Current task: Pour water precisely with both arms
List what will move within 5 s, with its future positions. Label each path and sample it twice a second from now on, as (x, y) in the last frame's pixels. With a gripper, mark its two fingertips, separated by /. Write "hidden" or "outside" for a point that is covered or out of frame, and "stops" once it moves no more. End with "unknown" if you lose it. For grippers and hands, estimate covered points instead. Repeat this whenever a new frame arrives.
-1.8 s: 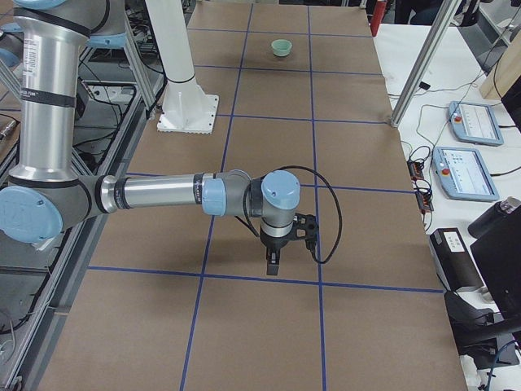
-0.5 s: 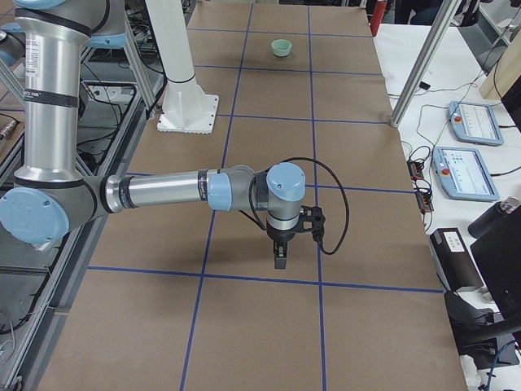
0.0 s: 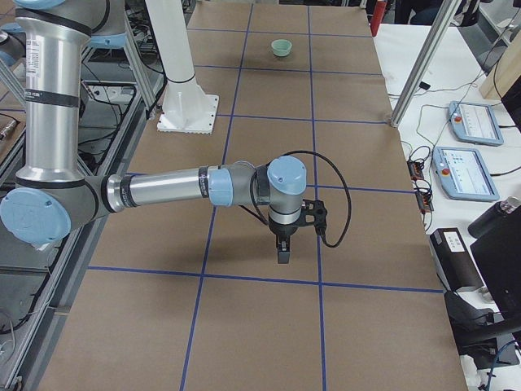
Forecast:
light green bowl: (282, 47) (282, 47) (282, 47) (281, 47) (281, 47) (281, 47) (298, 49) (314, 50) (317, 65) (310, 91) (304, 114)
robot's left gripper: outside/(292, 2) (294, 12)/(295, 16) (283, 29)/(284, 35) (283, 36)/(284, 43) (282, 43)/(282, 48) (279, 44)/(279, 45) (287, 35)/(287, 35) (312, 38)/(312, 38) (311, 67)/(312, 67) (304, 97)/(304, 97) (297, 109)/(298, 110)

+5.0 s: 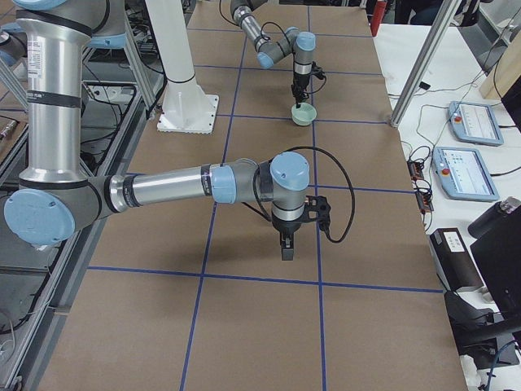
robot's left gripper: (298, 109)/(298, 109) (304, 98)/(310, 104) (318, 75)/(328, 81) (318, 71)/(329, 76) (309, 58)/(315, 66) (305, 50)/(310, 58) (305, 48)/(308, 57) stops
robot's right gripper: (284, 229)/(286, 256) (294, 219)/(298, 246) (312, 200)/(316, 225) (290, 185)/(286, 206) (275, 183)/(271, 204) (269, 188)/(265, 207) (268, 199)/(265, 217) (272, 201)/(269, 220) (275, 201)/(273, 219) (276, 203)/(276, 220) (283, 208)/(283, 225)

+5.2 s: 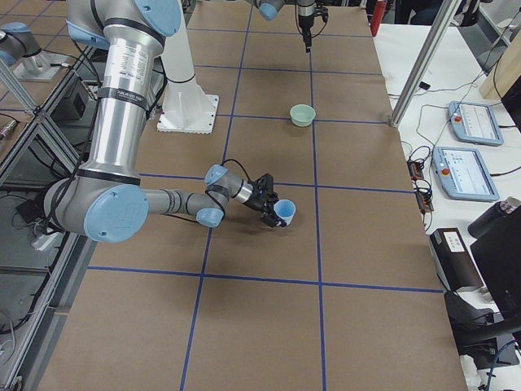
light blue cup: (284, 213) (293, 208) (302, 203) (311, 199) (320, 163) (328, 128) (316, 117) (310, 116) (304, 116) (303, 111) (303, 107)
robot's left gripper: (305, 44)/(307, 54) (305, 44)/(307, 54) (305, 44)/(307, 54) (305, 44)/(308, 53) (309, 37)/(310, 47) (310, 31)/(310, 41) (312, 22)/(311, 32) stops
robot's right gripper: (286, 208)/(286, 225) (290, 208)/(291, 225) (298, 207)/(299, 220) (311, 197)/(313, 210) (324, 163)/(329, 175) (326, 126)/(335, 135) (313, 116)/(323, 123) (306, 118)/(317, 121) (300, 117)/(312, 118) (299, 113)/(311, 109) (300, 113)/(311, 106)

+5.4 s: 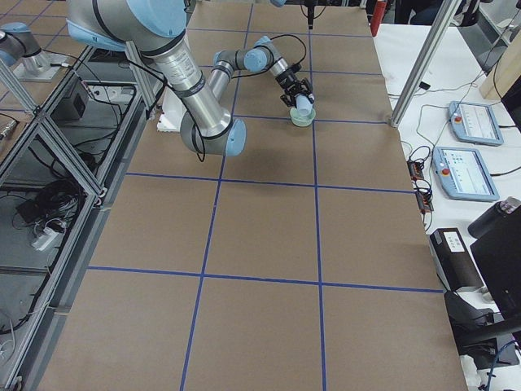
light blue cup: (303, 104) (303, 103) (302, 101) (304, 103) (307, 110) (309, 116) (308, 143) (304, 177) (298, 215) (300, 222) (301, 229)
robot's right gripper: (301, 112)/(312, 104) (302, 110)/(312, 100) (302, 109)/(312, 99) (300, 109)/(310, 101) (304, 110)/(313, 107) (307, 114)/(315, 117) (311, 138)/(316, 145) (305, 175)/(308, 187) (302, 211)/(304, 226) (304, 221)/(305, 236) (304, 226)/(306, 241)

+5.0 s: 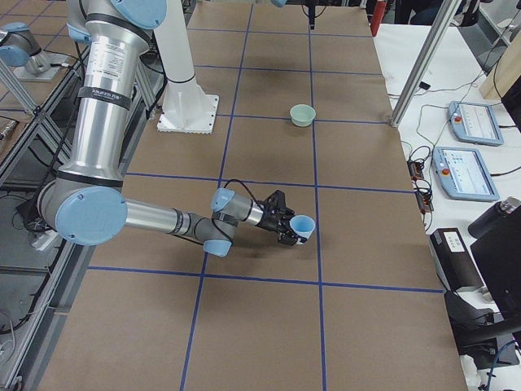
light blue cup: (301, 229) (300, 231) (299, 232) (298, 234) (296, 237) stops
robot's left gripper: (312, 22)/(312, 31) (313, 22)/(312, 32) (313, 22)/(312, 32) (313, 22)/(312, 32) (313, 22)/(312, 32) (313, 22)/(313, 31) (314, 22)/(313, 31) (317, 22)/(317, 31) (320, 32)/(323, 37) (305, 61)/(310, 66) (294, 89)/(298, 96)
robot's right gripper: (305, 225)/(306, 241) (302, 229)/(304, 244) (300, 231)/(302, 247) (299, 231)/(302, 246) (297, 228)/(301, 247) (297, 228)/(301, 248) (305, 221)/(310, 243) (334, 196)/(340, 220) (346, 197)/(355, 221) (322, 220)/(332, 244) (299, 231)/(310, 257)

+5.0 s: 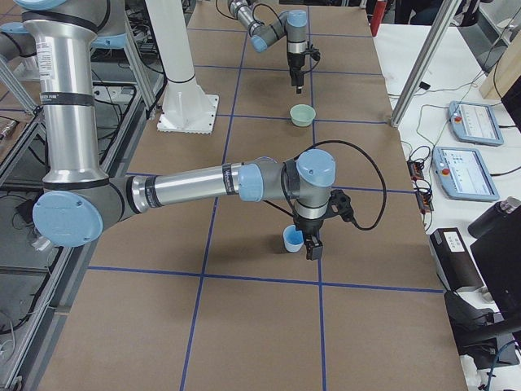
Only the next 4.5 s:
light green bowl: (302, 115) (302, 115) (302, 115) (306, 111) (313, 103) (305, 81) (294, 57) (289, 54) stops
robot's left gripper: (294, 87)/(298, 94) (297, 101)/(302, 108) (298, 106)/(302, 113) (299, 112)/(300, 113) (307, 103)/(307, 103) (305, 75)/(305, 75) (295, 53)/(295, 54) (287, 49)/(287, 49) stops
robot's right gripper: (301, 230)/(311, 256) (292, 238)/(302, 264) (292, 239)/(301, 266) (293, 238)/(302, 264) (294, 236)/(304, 263) (292, 236)/(302, 263) (286, 239)/(295, 265) (287, 237)/(294, 264) (287, 234)/(294, 261) (286, 230)/(293, 258)

